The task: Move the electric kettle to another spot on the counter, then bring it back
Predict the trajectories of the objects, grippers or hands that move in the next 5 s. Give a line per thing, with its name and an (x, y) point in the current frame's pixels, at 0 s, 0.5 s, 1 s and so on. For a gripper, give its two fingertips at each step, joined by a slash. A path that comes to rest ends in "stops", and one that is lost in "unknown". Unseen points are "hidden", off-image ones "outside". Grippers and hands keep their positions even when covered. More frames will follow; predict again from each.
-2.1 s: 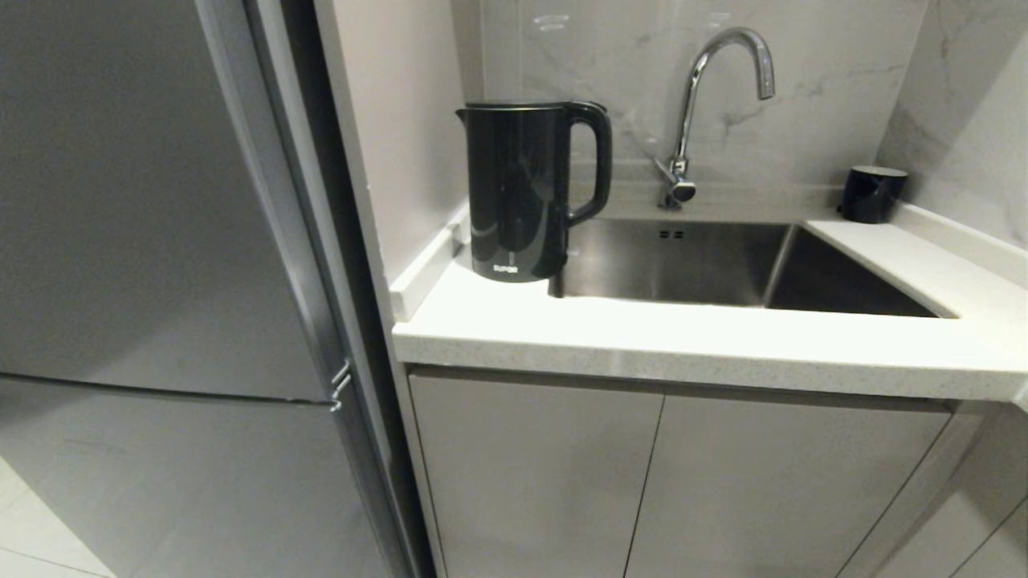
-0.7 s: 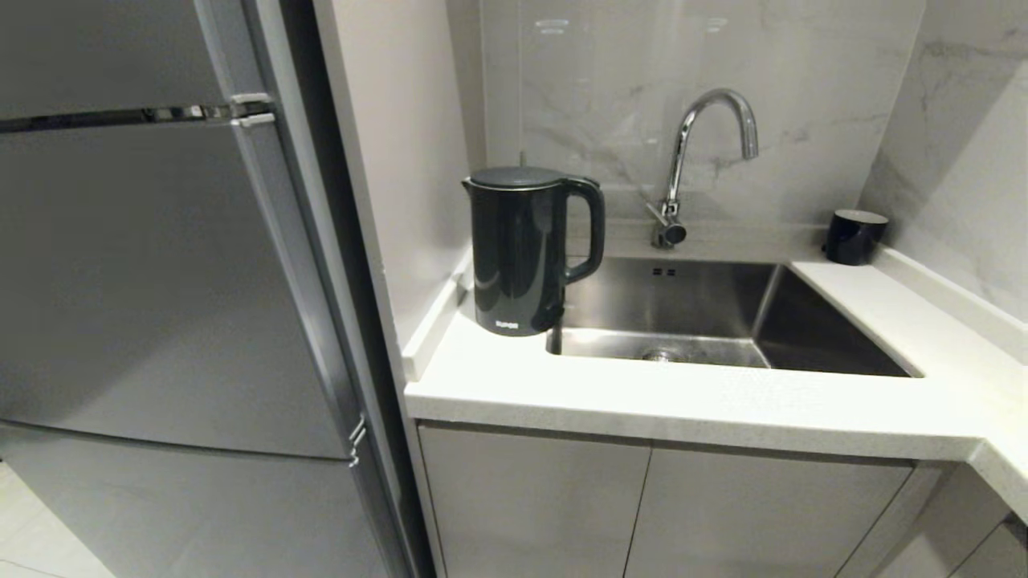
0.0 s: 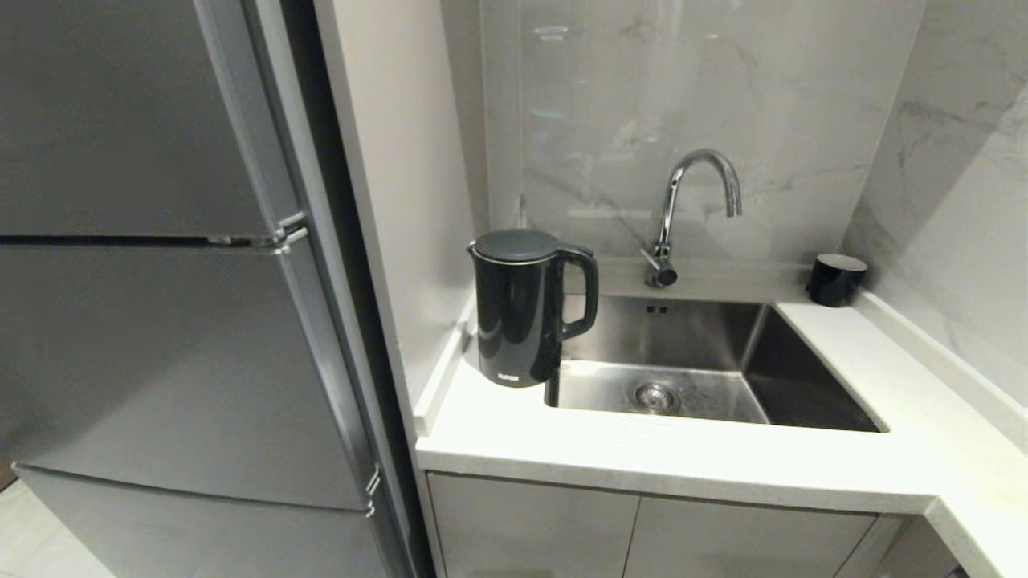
black electric kettle: (525, 307) (524, 335) (524, 352) (524, 360) (524, 363) (524, 363) (524, 363) (524, 368) (524, 371) (426, 391) (328, 411)

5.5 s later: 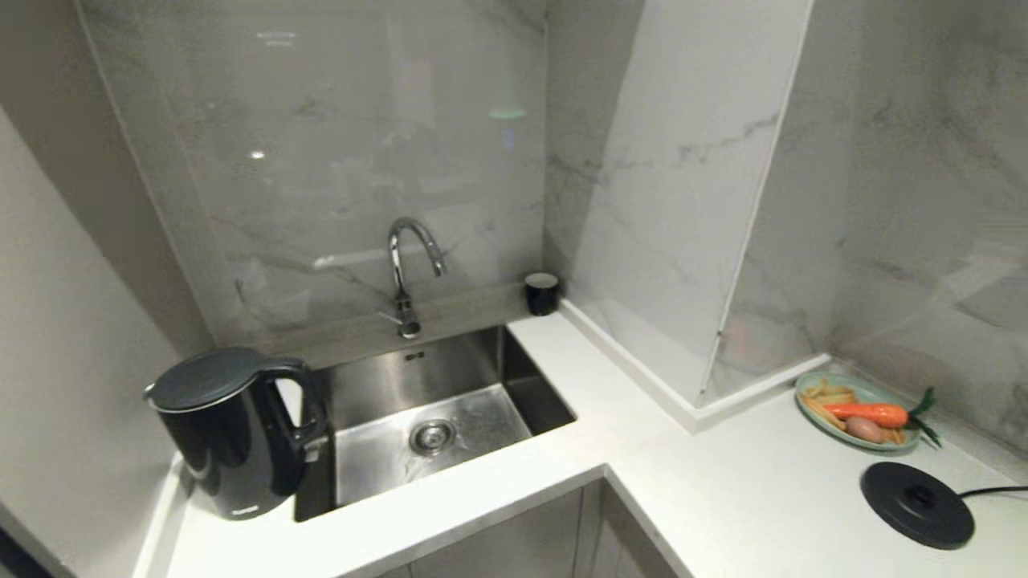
black electric kettle: (236, 430) (178, 454) stops
robot's left gripper: outside outside outside (94, 481)/(98, 481) (205, 457)/(208, 456) (254, 456)/(256, 455) (243, 455)/(283, 442) (240, 428)/(303, 410) (243, 416)/(311, 397) (246, 409)/(315, 389) (243, 393)/(312, 373)

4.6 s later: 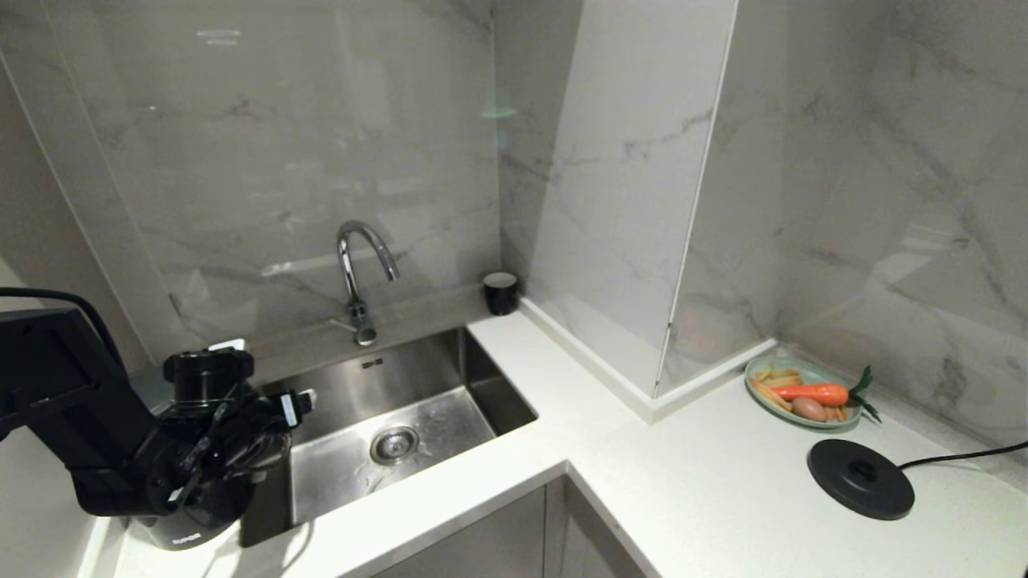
black electric kettle: (174, 456) (174, 456) (174, 456) (174, 455) (175, 453) (182, 442) (186, 428) (190, 413) (192, 400) stops
robot's left gripper: (245, 407)/(314, 387) (244, 393)/(312, 374) (241, 389)/(310, 370) (236, 387)/(306, 368) (252, 383)/(288, 373) (263, 375)/(278, 371) (257, 356)/(273, 352) (274, 332)/(291, 329) (273, 322)/(291, 320) stops

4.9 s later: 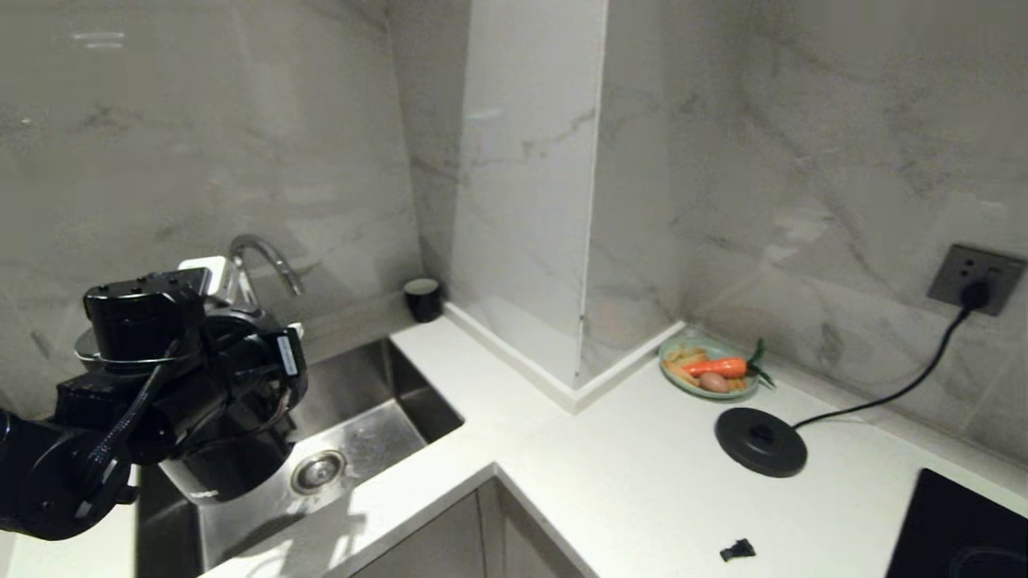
black electric kettle: (196, 400) (187, 408) (174, 459) (219, 437) (265, 415) (310, 389) (361, 353) (363, 359) (352, 365) (338, 369) (331, 373)
robot's left gripper: (275, 320)/(293, 318) (273, 321)/(291, 318) (265, 361)/(285, 358) (260, 366)/(279, 363) (301, 348)/(319, 346) (376, 307)/(393, 305) (420, 287)/(434, 286) (419, 302)/(432, 301) (409, 318)/(422, 317) (397, 322)/(410, 320) (394, 329)/(407, 328)

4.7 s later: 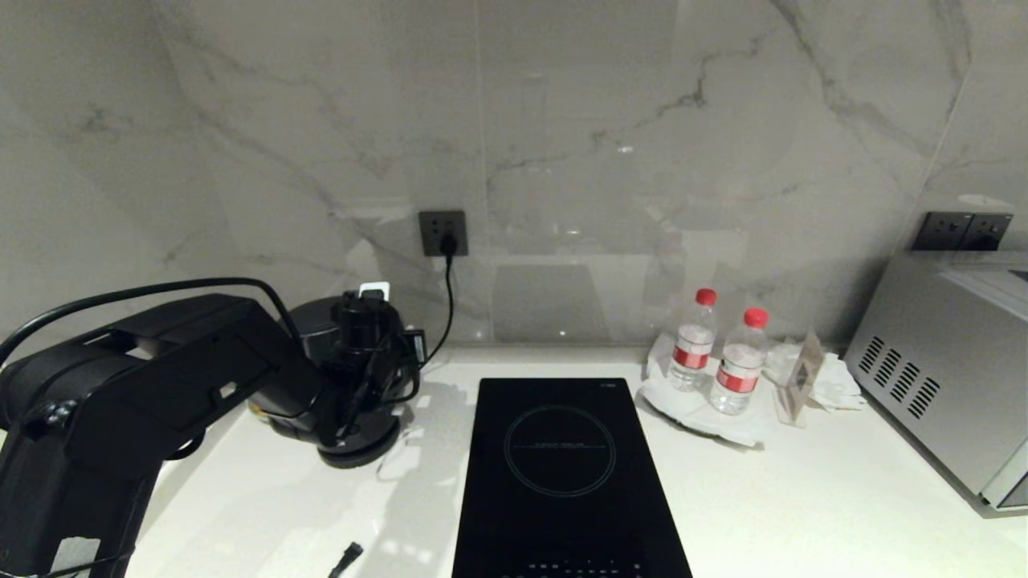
robot's left gripper: (395, 324)/(408, 323) (394, 333)/(408, 332) (396, 331)/(410, 330) (407, 330)/(421, 329) (415, 331)/(428, 330) (408, 333)/(420, 332) (409, 339)/(421, 338) (404, 340)/(430, 339) (389, 347)/(437, 345) (375, 377)/(434, 375) (392, 409)/(454, 411)

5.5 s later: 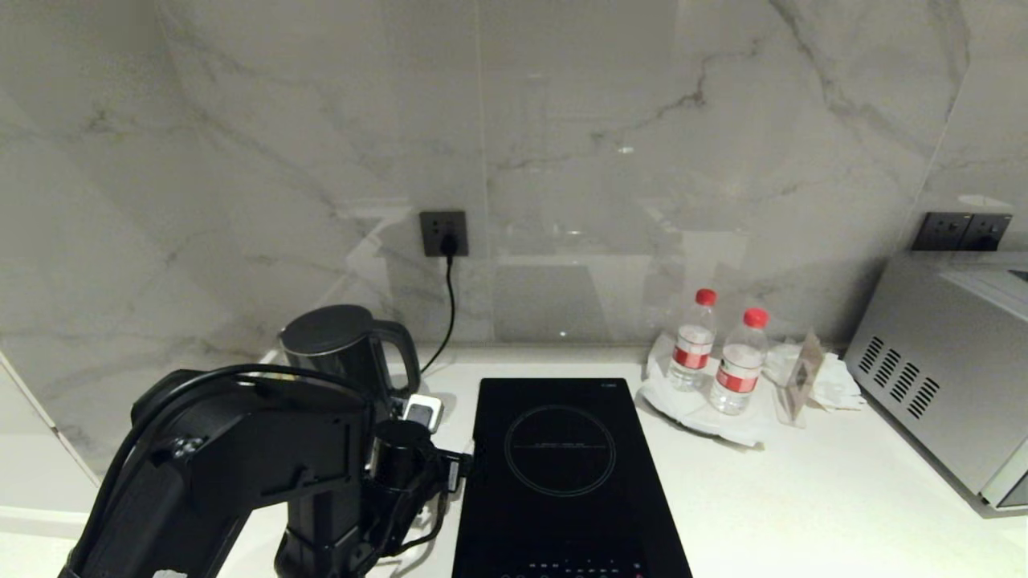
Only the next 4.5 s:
black electric kettle: (345, 382) (345, 382) (336, 369) (317, 354) (308, 347) stops
robot's left gripper: (411, 421)/(472, 431) (419, 426)/(482, 443) (414, 428)/(478, 444) (413, 428)/(477, 445) (419, 419)/(484, 431) (407, 388)/(472, 388) (393, 374)/(458, 371) (394, 379)/(458, 376) (395, 383)/(459, 380) (405, 374)/(472, 372)

